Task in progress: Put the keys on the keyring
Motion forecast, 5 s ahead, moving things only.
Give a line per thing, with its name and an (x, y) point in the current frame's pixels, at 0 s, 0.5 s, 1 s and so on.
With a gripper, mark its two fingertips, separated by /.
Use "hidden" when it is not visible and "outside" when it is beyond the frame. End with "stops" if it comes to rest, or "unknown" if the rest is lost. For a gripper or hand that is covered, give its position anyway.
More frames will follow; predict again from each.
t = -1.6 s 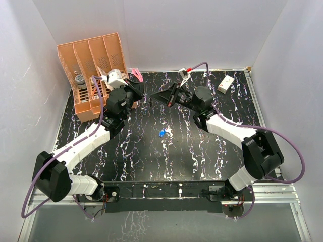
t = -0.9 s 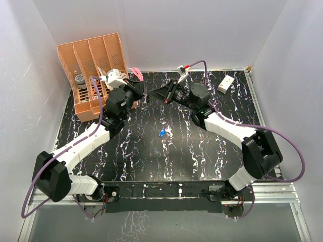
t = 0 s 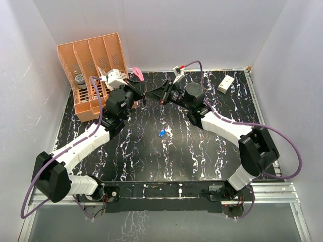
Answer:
robot's right gripper: (145, 93)/(145, 93) (145, 93)/(146, 93) (145, 92)/(145, 92) (145, 91)/(145, 91) (145, 91)/(145, 91) (145, 92)/(145, 92) (145, 92)/(145, 92) (145, 92)/(145, 92) (145, 92)/(145, 92) (145, 92)/(149, 92) (155, 85)/(158, 85)

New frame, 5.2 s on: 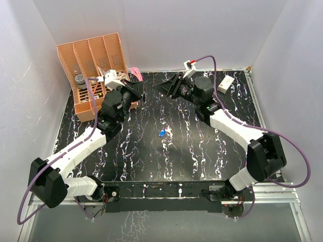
keyring with pink strap: (138, 77) (141, 70) (146, 77) (146, 78) (147, 78) (147, 78) (147, 78) (147, 78) (148, 78) (148, 79) (144, 78)
black key: (144, 98) (146, 92) (150, 97) (149, 98) (149, 98) (150, 97) (151, 95) (152, 95) (153, 96) (151, 97) (146, 97)
robot's left gripper: (142, 81)/(142, 81) (144, 75)/(145, 74) (149, 81)/(150, 81) (149, 82)/(150, 82) (150, 82)/(150, 82) (150, 82)/(150, 82) (150, 83)/(150, 82) (150, 82)/(151, 81) (151, 83)/(151, 82) (151, 83)/(152, 83) (146, 82)/(146, 82)
robot's right gripper: (154, 86)/(158, 86) (150, 93)/(153, 93) (155, 88)/(157, 87) (154, 92)/(157, 91) (148, 93)/(151, 91) (148, 94)/(150, 93) (149, 93)/(150, 93) (152, 91)/(152, 91) (153, 90)/(154, 90) (153, 91)/(155, 90) (156, 88)/(162, 84)

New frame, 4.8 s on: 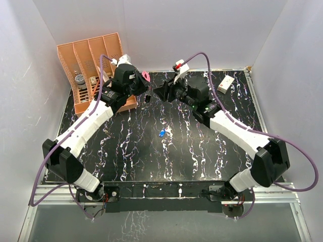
keyring with pink strap: (146, 79) (139, 77) (132, 75) (131, 74) (132, 75) (132, 76) (131, 77) stops
black key: (147, 98) (144, 95) (141, 92) (138, 93) (141, 93) (141, 94) (140, 96) stops
robot's left gripper: (149, 84)/(150, 84) (133, 82)/(134, 81) (130, 77)/(131, 77) (135, 78)/(135, 77) (136, 79)/(137, 78) (136, 80)/(137, 80) (136, 81)/(137, 80) stops
robot's right gripper: (154, 89)/(159, 86) (156, 96)/(164, 93) (158, 108)/(165, 106) (163, 126)/(169, 126) (164, 130)/(170, 128) (164, 128)/(171, 124) (162, 132)/(170, 129) (162, 132)/(171, 130) (162, 133)/(170, 132) (160, 134)/(169, 133) (153, 136)/(161, 135)

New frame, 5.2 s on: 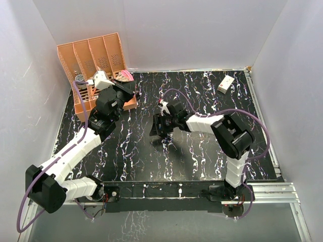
robot's right gripper: (150, 135)/(158, 133) (147, 128)/(155, 127) (149, 119)/(156, 116) (157, 123)/(164, 121) (161, 127)/(164, 125) (162, 130)/(165, 128) stops

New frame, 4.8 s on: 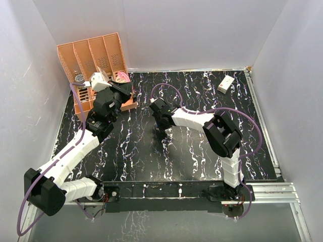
keyring with pink strap: (126, 79) (126, 79) (127, 78) (129, 77) (134, 75) (137, 73) (141, 72) (144, 70) (145, 72) (147, 73) (148, 73)
black key: (134, 97) (134, 97) (135, 97) (137, 96) (142, 93) (145, 92) (147, 91) (150, 89) (152, 90) (153, 91) (154, 93)
blue-tagged key: hidden hidden hidden hidden (159, 107) (154, 104) (151, 99) (151, 97) (147, 96) (149, 95) (151, 96)
robot's left gripper: (130, 82)/(130, 82) (130, 82)/(130, 82) (130, 82)/(130, 82) (133, 81)/(133, 81) (138, 78)/(138, 78) (141, 75)/(141, 75) (144, 75)/(144, 75) (147, 74)/(147, 73) (149, 75)/(150, 75) (151, 76)/(152, 76) (152, 76)/(152, 76)
robot's right gripper: (162, 129)/(164, 128) (163, 128)/(164, 127) (161, 114)/(162, 114) (161, 111)/(161, 111) (157, 106)/(158, 105) (156, 102)/(156, 101) (153, 95)/(154, 95) (152, 92)/(152, 91) (152, 90)/(152, 90) (151, 89)/(151, 89) (151, 87)/(151, 87)

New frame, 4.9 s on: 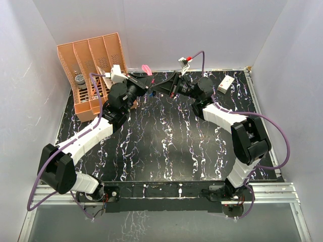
keyring with pink strap: (148, 73) (148, 73) (148, 73) (143, 73) (122, 72) (107, 73) (105, 74) (104, 74) (103, 74) (103, 75) (107, 75)
black key: (154, 93) (154, 92) (154, 92) (149, 92) (130, 90) (118, 91) (116, 92) (115, 92) (114, 92) (114, 93) (118, 93)
blue-tagged key: (150, 94) (152, 109) (151, 126) (140, 144) (140, 144) (140, 144) (140, 144) (140, 144) (140, 144) (139, 144) hidden
robot's left gripper: (152, 76)/(152, 76) (152, 76)/(152, 76) (152, 76)/(152, 76) (146, 76)/(147, 76) (125, 74)/(126, 74) (111, 75)/(112, 75) (110, 76)/(110, 76) (109, 77)/(109, 77) (107, 77)/(107, 76) (108, 78)/(108, 78) (110, 78)/(111, 78)
robot's right gripper: (151, 87)/(151, 87) (151, 86)/(152, 86) (151, 87)/(151, 87) (157, 97)/(158, 96) (143, 134)/(148, 131) (135, 144)/(140, 140) (136, 146)/(141, 142) (136, 146)/(141, 142) (136, 146)/(140, 143) (138, 143)/(139, 143) (145, 123)/(146, 123)

